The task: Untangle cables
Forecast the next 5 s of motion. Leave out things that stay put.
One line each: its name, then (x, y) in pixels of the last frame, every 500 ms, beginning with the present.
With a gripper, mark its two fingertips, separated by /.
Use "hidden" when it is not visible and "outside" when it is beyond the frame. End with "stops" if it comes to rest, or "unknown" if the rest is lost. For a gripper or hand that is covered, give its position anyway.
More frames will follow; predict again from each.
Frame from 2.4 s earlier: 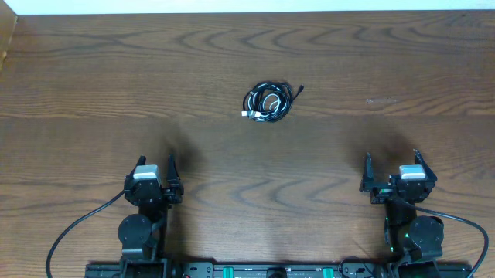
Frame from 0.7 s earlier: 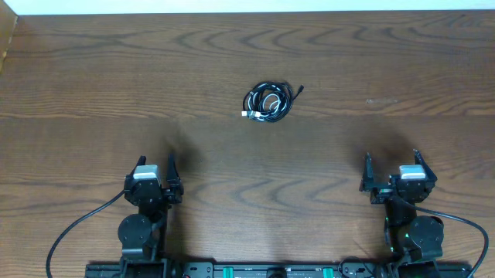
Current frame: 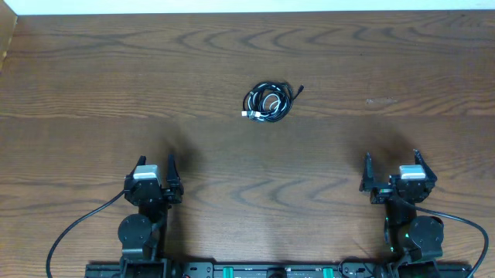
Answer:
left gripper: (143, 156)/(172, 153) (143, 156)/(172, 153) (143, 156)/(172, 153) (137, 159)/(169, 159) (131, 162)/(166, 165) (140, 164)/(173, 165) (166, 156)/(195, 161) (169, 152)/(197, 156) (187, 137)/(213, 144) (219, 119)/(244, 131) (240, 109)/(263, 124)

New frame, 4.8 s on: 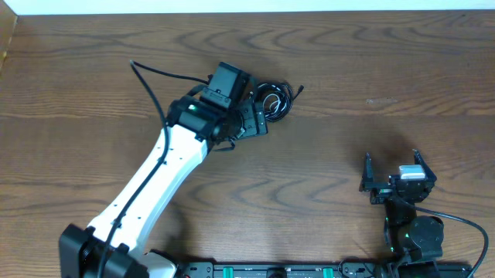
coiled black cable: (270, 101) (270, 101) (270, 101) (270, 101) (273, 103) (273, 119) (266, 139) (254, 156) (247, 165) stops
coiled white cable: (266, 103) (266, 103) (266, 103) (266, 103) (269, 104) (269, 121) (261, 141) (249, 157) (243, 165) (244, 163) (246, 162)
left gripper: (237, 112)/(261, 127) (244, 105)/(265, 120) (249, 99)/(269, 116) (251, 98)/(269, 115) (255, 103)/(266, 115) (258, 120)/(258, 126) (253, 136)/(248, 139) (242, 148)/(236, 148) (241, 150)/(231, 148) (251, 142)/(233, 140) (257, 142)/(235, 141)

